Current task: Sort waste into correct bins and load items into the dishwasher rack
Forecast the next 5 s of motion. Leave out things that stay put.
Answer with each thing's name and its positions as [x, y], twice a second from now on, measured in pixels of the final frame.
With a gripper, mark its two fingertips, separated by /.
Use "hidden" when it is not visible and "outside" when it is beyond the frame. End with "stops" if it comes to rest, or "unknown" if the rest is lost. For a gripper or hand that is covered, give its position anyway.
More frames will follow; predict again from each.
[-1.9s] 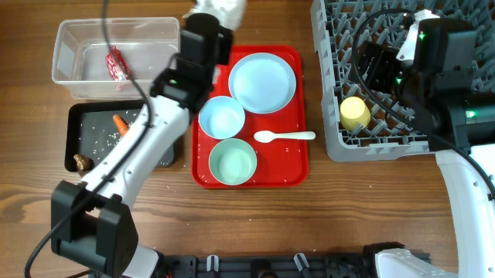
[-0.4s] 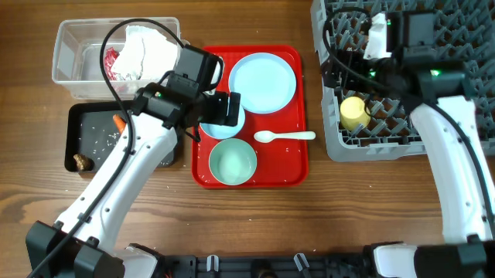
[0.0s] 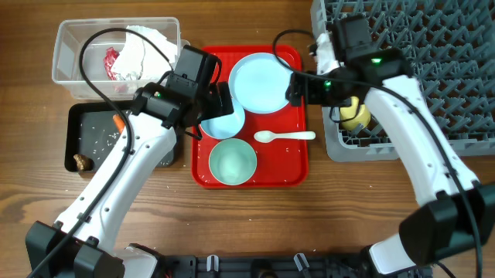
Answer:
white plastic spoon: [285, 136] [285, 136] [285, 136] [285, 136] [296, 121] [329, 115] [373, 129] [410, 141] [410, 141] hidden [410, 141]
white rice: [223, 120] [171, 132] [147, 137] stops
robot's left gripper: [183, 107]/[223, 99] [128, 110]/[156, 79] stops
robot's right gripper: [286, 97]/[319, 97] [273, 117]/[299, 115] [269, 138]/[291, 116] [275, 146]/[286, 132] [290, 140]/[292, 138] [352, 60]/[353, 60] [420, 108]/[420, 108] [416, 101]/[425, 139] [363, 51]/[389, 66] [272, 77]/[300, 81] [287, 94]/[291, 95]

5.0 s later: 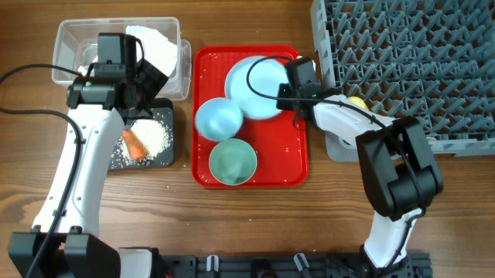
light blue plate: [258, 87] [269, 56] [319, 32] [427, 17] [435, 25] [428, 32] stops
light blue bowl: [219, 119] [215, 120] [213, 120] stops
robot's right gripper: [289, 94]/[291, 95] [301, 85]/[301, 85] outside outside [481, 17]/[482, 17] [454, 15]/outside outside [273, 72]/[304, 71] [239, 125]/[262, 114] [232, 112]/[252, 99] [234, 110]/[254, 97]

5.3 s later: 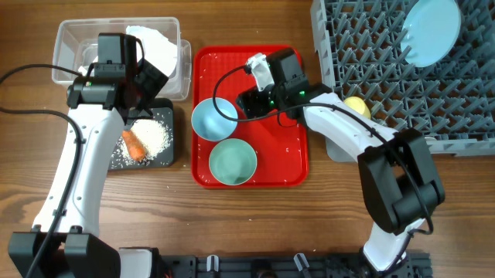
light blue bowl: [214, 119] [221, 116] [244, 107] [309, 42] [353, 5] [365, 11] [364, 15] [359, 19] [354, 21] [347, 37] [346, 41]
robot's right gripper: [237, 102]/[259, 89] [234, 119]/[248, 107] [259, 96]/[260, 96] [319, 18]/[320, 18] outside [391, 2]/[391, 2] [385, 8]/[386, 8] [373, 11]/[378, 9] [358, 16]/[388, 2] [318, 11]/outside outside

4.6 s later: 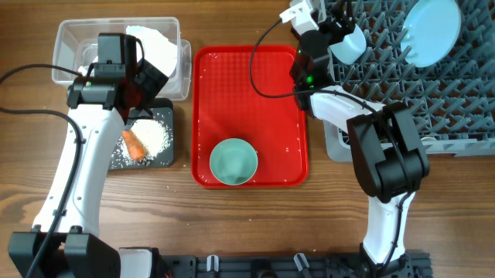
green bowl: [234, 161] [234, 161] [234, 161] [254, 137] [288, 95] [323, 54] [351, 44] [376, 55] [400, 66] [399, 73] [384, 87]
robot's right gripper: [319, 9]/outside [302, 6]/outside [260, 96]/[294, 78] [245, 151]/[264, 140] [260, 146]/[260, 146] [320, 71]/[320, 71] [428, 39]/[428, 39] [412, 55]/[413, 55] [416, 60]/[416, 59] [403, 63]/[403, 63] [361, 71]/[390, 55]

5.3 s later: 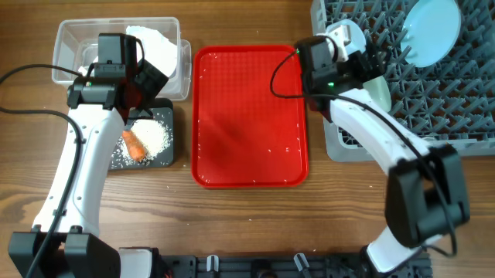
robot's left gripper: [130, 111]/[156, 80] [130, 111]/[156, 80] [130, 111]/[155, 80] [130, 112]/[156, 80] [130, 111]/[155, 80] [130, 111]/[156, 80] [130, 111]/[156, 80] [126, 107]/[152, 76] [124, 108]/[165, 102] [130, 142]/[168, 140] [129, 149]/[167, 146]
robot's right gripper: [358, 63]/[390, 50] [326, 42]/[379, 25] [339, 88]/[394, 70] [369, 107]/[429, 99] [375, 106]/[425, 108] [352, 139]/[395, 135] [348, 143]/[389, 140] stops

